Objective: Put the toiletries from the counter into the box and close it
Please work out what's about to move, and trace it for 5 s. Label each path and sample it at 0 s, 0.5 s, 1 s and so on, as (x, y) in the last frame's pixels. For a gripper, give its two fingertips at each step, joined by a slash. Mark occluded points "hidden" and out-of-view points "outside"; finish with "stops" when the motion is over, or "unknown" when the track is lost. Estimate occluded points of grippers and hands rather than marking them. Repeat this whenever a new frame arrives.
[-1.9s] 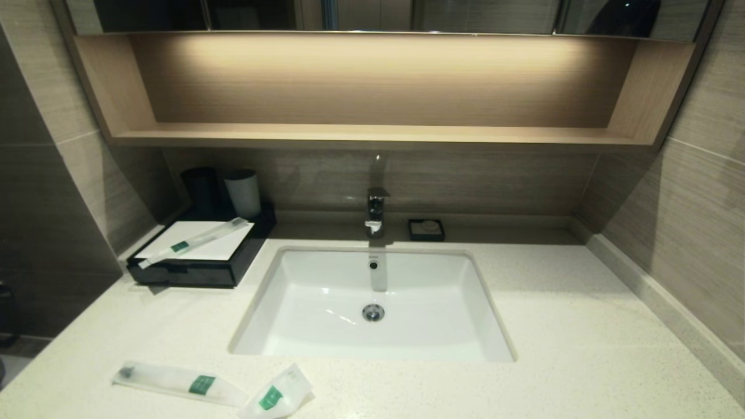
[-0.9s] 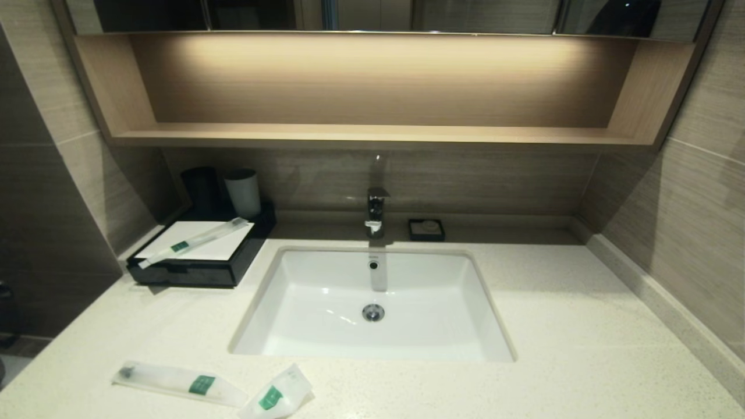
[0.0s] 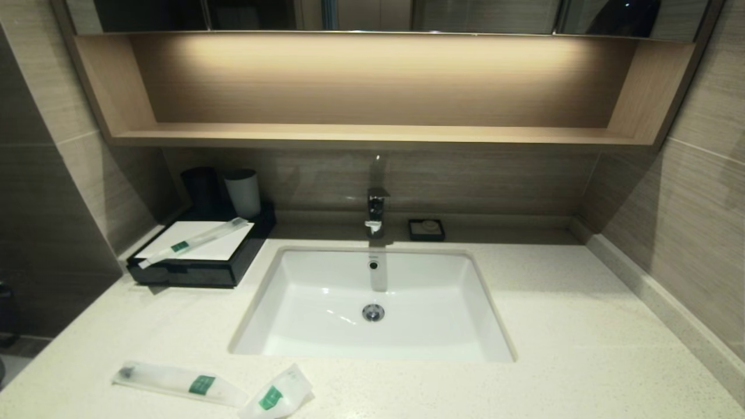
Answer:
robot's left gripper: outside outside outside outside (18, 346)/(21, 346) (91, 292)/(94, 292) (133, 277)/(135, 277) (131, 269)/(133, 269) (122, 273)/(123, 273) (120, 264)/(121, 264) (131, 271)/(132, 271)

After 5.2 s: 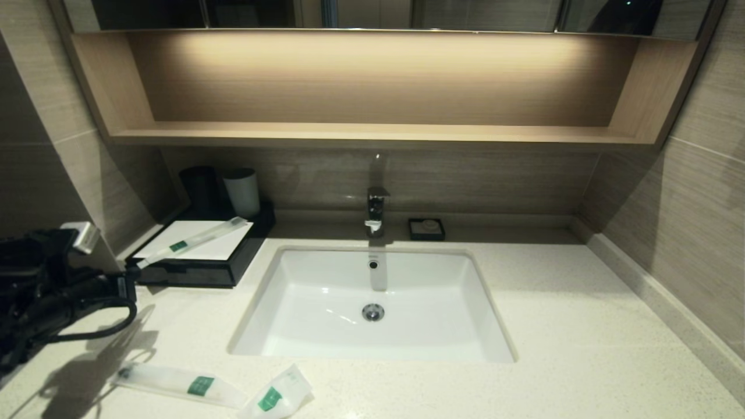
robot's left gripper: (137, 275)/(138, 275) (148, 276)/(149, 276) (161, 276)/(163, 276) (167, 274)/(168, 274) (168, 276)/(169, 276) (168, 274)/(169, 274) (170, 273)/(171, 274) stops

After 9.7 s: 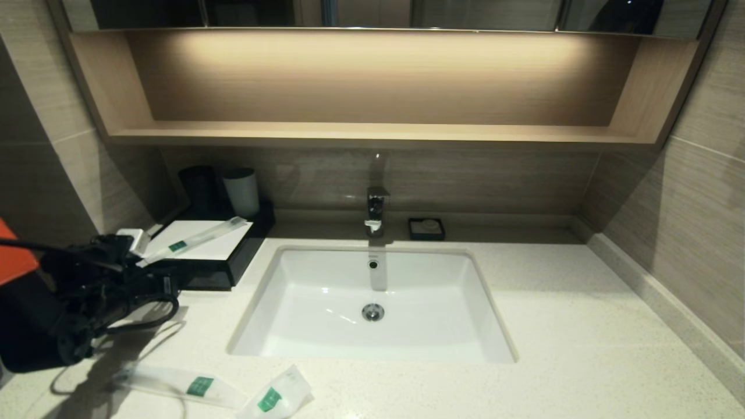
black box drawer: (193, 257) (193, 258) (191, 260) (188, 264) (186, 268) (182, 272) (177, 278) (172, 284) (169, 289) (165, 293) (163, 296)
robot's left gripper: (175, 272)/(176, 272) (173, 274)/(175, 274) (169, 281)/(170, 281) (170, 288)/(171, 288) (169, 292)/(170, 292) (167, 294)/(168, 294) (162, 298)/(164, 298) (160, 303)/(161, 303) (157, 308)/(158, 309) (151, 315)/(153, 316) (147, 318)/(148, 319)

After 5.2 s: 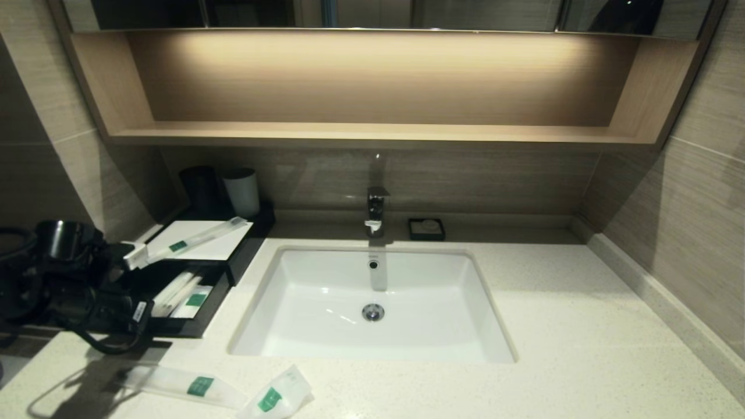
robot's left gripper: (146, 320)/(148, 320) (143, 322)/(144, 322) (139, 321)/(140, 322) (123, 319)/(125, 319) (123, 316)/(124, 317) (113, 261)/(114, 261) (116, 210)/(118, 211) (128, 209)/(129, 210) (140, 220)/(142, 220) (155, 228)/(156, 228) (150, 221)/(174, 231)

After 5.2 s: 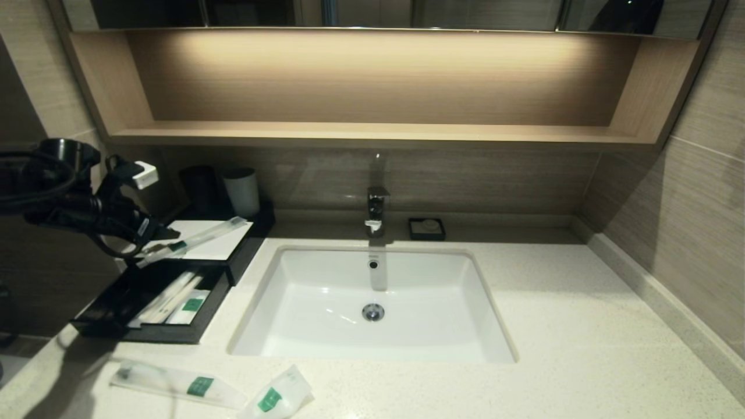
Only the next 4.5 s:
robot's left gripper: (150, 223)/(178, 237) (147, 225)/(178, 243) (155, 227)/(185, 246) (158, 230)/(188, 249) (156, 234)/(186, 253) (159, 238)/(187, 257) (159, 239)/(187, 258) stops

